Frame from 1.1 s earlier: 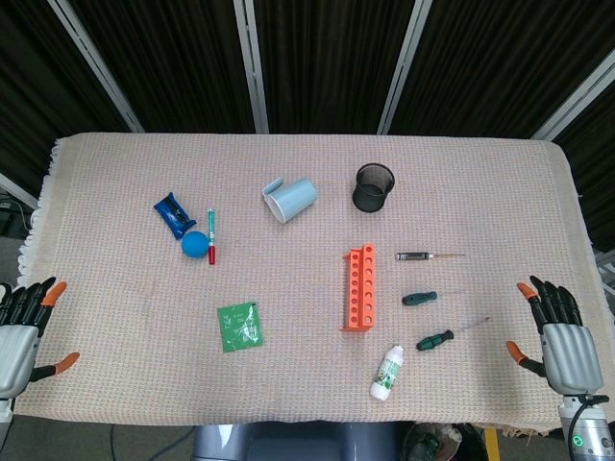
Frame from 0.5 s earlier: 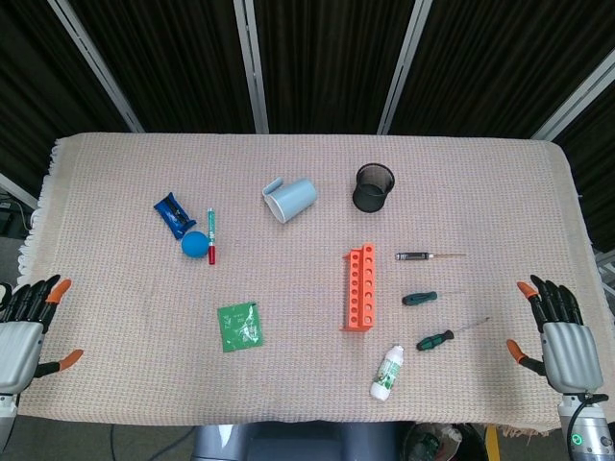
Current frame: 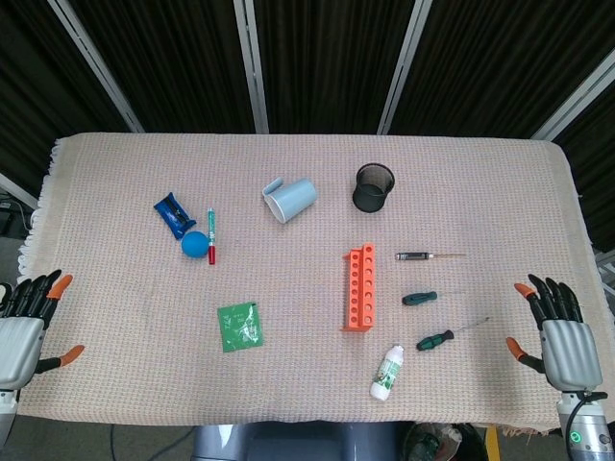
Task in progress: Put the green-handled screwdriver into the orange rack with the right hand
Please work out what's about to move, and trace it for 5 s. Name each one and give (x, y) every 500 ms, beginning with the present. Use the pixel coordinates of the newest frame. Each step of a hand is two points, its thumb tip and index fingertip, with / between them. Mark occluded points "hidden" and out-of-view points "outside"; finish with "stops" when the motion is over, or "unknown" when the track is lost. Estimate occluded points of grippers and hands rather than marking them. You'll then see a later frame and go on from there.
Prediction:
small green-handled screwdriver: (425, 298) (425, 298) (425, 298) (425, 298) (425, 298) (425, 298) (425, 298) (425, 297) (424, 292) (418, 282) (405, 274)
left robot hand: (83, 347)/(71, 276) (84, 340)/(74, 269) (84, 336)/(75, 265) (83, 332)/(74, 260) (83, 330)/(75, 258) (83, 329)/(73, 258) (83, 328)/(73, 257) (84, 329)/(74, 258) (86, 332)/(77, 260) (89, 335)/(83, 264) (92, 336)/(87, 265)
right robot hand: (507, 338)/(515, 284) (486, 322)/(484, 282) (446, 303)/(441, 274) (426, 301)/(418, 275) (418, 307)/(408, 286) (414, 306)/(405, 289) (412, 305)/(405, 291) (413, 304)/(407, 291) (412, 299)/(408, 284) (409, 288)/(410, 272) (402, 279)/(407, 261)

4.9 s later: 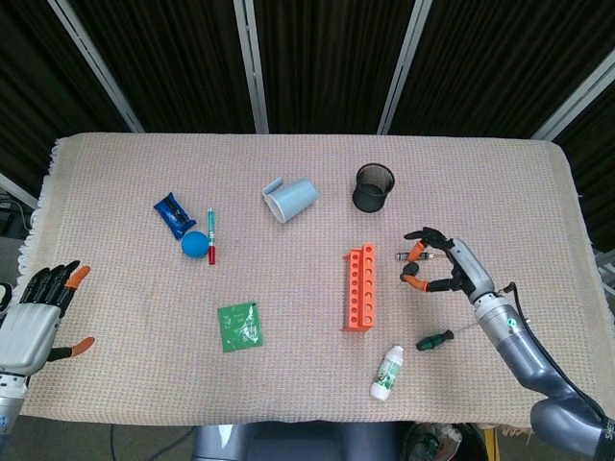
small green-handled screwdriver: (408, 272) (396, 279) (380, 281) (377, 277) (380, 275) (381, 276) (380, 279) (377, 284) (376, 289) stops
left robot hand: (93, 338)/(89, 267) (90, 332)/(82, 261) (88, 330)/(80, 259) stops
right robot hand: (405, 278)/(410, 260) (396, 282)/(399, 264) (379, 285)/(382, 267) (375, 280)/(378, 263) (377, 278)/(381, 260) (379, 279)/(382, 262) (378, 283)/(381, 266) (374, 288)/(378, 271) (373, 293)/(376, 277) (372, 297)/(374, 281) (376, 299)/(374, 267)

